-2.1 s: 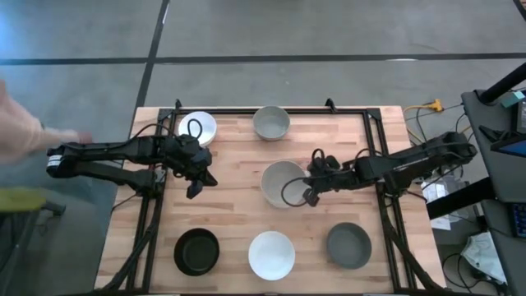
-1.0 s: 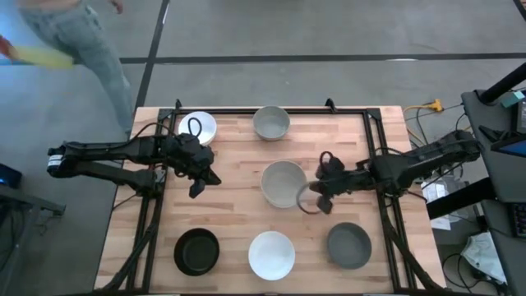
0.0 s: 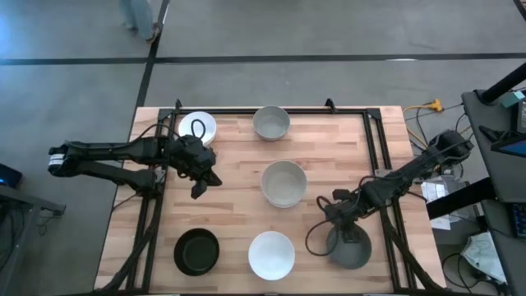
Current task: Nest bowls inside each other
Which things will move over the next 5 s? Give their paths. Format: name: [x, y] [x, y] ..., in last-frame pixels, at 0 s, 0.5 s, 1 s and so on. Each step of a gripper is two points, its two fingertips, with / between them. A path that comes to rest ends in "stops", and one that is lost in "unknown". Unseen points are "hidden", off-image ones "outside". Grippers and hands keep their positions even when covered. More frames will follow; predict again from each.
dark gray bowl: [348, 246] [342, 242] [313, 214] [286, 180] stops
robot's right gripper: [336, 228]/[335, 222] [338, 219]/[338, 219] [317, 188]/[317, 188] [297, 162]/[297, 162] [294, 164]/[294, 164] stops

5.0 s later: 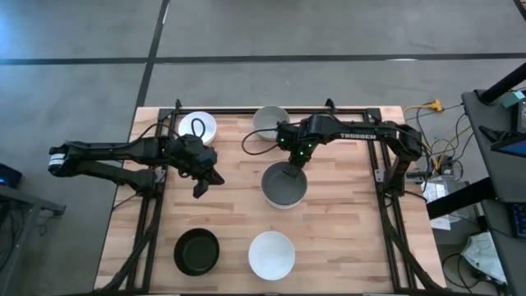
robot's left gripper: [224, 182]/[224, 183] [224, 182]/[224, 183] [224, 182]/[224, 183] [224, 182]/[224, 183] [224, 183]/[224, 183] [212, 195]/[212, 196] [202, 209]/[201, 209] [196, 210]/[196, 211] [200, 217]/[198, 228] [206, 226]/[203, 239] [205, 233]/[205, 233]
robot's right gripper: [294, 165]/[294, 165] [293, 166]/[293, 166] [292, 168]/[293, 167] [291, 167]/[292, 164] [292, 160]/[293, 156] [304, 153]/[304, 151] [318, 156]/[316, 155] [318, 155]/[316, 153] [318, 156]/[316, 155] [320, 166]/[318, 165] [323, 176]/[320, 175]

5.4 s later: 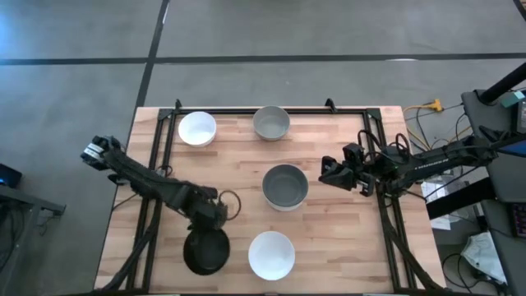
black bowl: [206, 251] [270, 189] [288, 160] [288, 166] [288, 173] [287, 178] [284, 184] stops
robot's left gripper: [213, 226]/[213, 226] [264, 172]/[264, 172] [273, 153]/[273, 153] [275, 166]/[275, 166] [274, 162]/[274, 162] [272, 164]/[272, 164] [273, 171]/[273, 171] [272, 167]/[276, 172] [270, 159]/[276, 166] [271, 163]/[272, 163] [270, 163]/[270, 163]
robot's right gripper: [323, 180]/[320, 178] [329, 194]/[326, 192] [332, 200]/[329, 198] [325, 186]/[324, 184] [337, 174]/[337, 171] [337, 174]/[336, 171] [336, 173]/[336, 171] [336, 173]/[336, 171] [336, 174]/[336, 171] [333, 175]/[333, 173] [331, 176]/[331, 173]

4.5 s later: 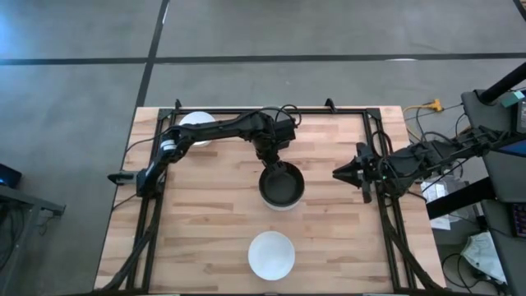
small white bowl: [197, 129] [197, 129] [197, 129] [197, 129] [197, 129] [197, 129] [197, 129] [197, 129] [197, 130] [204, 131] [235, 142]
robot's left gripper: [271, 163]/[272, 163] [270, 163]/[270, 163] [266, 154]/[266, 154] [224, 149]/[224, 150] [202, 142]/[203, 143] [198, 133]/[203, 142] [203, 135]/[209, 144] [205, 141]/[208, 144] [205, 143]/[205, 143] [209, 143]/[209, 143] [227, 164]/[227, 164]
robot's right gripper: [333, 175]/[333, 173] [331, 176]/[331, 173] [331, 176]/[331, 174] [325, 167]/[326, 164] [307, 152]/[308, 149] [314, 143]/[316, 141] [328, 140]/[330, 138] [327, 145]/[329, 143] [327, 145]/[329, 143] [329, 146]/[331, 144] [328, 159]/[329, 156]

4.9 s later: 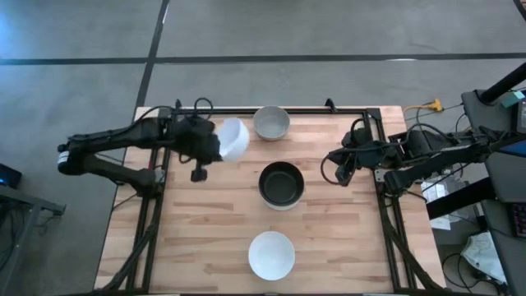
small white bowl: [228, 140] [265, 150] [286, 165] [287, 173] [284, 176] [282, 180] stops
robot's left gripper: [223, 159]/[223, 159] [255, 167]/[255, 167] [264, 184]/[264, 184] [265, 185]/[265, 185] [266, 187]/[266, 187] [264, 192]/[264, 192] [264, 193]/[264, 193] [267, 190]/[262, 194] [263, 182]/[260, 188] [265, 171]/[265, 179] [242, 165]/[243, 171]
robot's right gripper: [328, 156]/[329, 154] [343, 156]/[343, 154] [351, 157]/[351, 155] [351, 164]/[351, 162] [351, 165]/[351, 163] [351, 166]/[351, 164] [351, 166]/[351, 164] [351, 166]/[351, 164] [350, 167]/[350, 164] [327, 173]/[327, 170] [308, 155]/[308, 154]

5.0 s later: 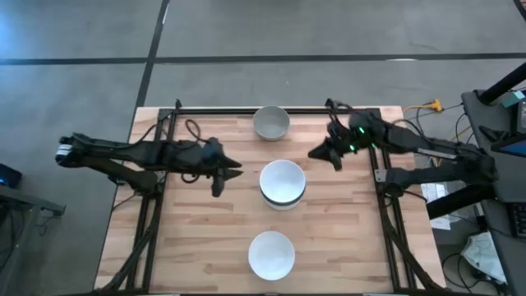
small light gray bowl: [271, 123] [271, 123] [271, 123] [271, 123] [271, 123] [279, 123] [284, 121] [295, 127] [299, 151] [292, 168] [283, 175]
robot's left gripper: [242, 165]/[243, 171] [231, 168]/[231, 173] [229, 170]/[230, 175] [227, 168]/[228, 173] [226, 168]/[227, 173] [226, 168]/[226, 173] [226, 168]/[226, 173] [226, 170]/[226, 176] [224, 174]/[224, 180] [224, 173]/[225, 179] [221, 176]/[221, 182]
robot's right gripper: [308, 155]/[308, 154] [294, 124]/[294, 122] [290, 134]/[289, 128] [285, 133]/[283, 128] [284, 138]/[282, 134] [285, 137]/[285, 137] [287, 138]/[287, 138] [300, 141]/[300, 141] [314, 170]/[314, 170] [291, 198]/[291, 198] [283, 198]/[283, 198]

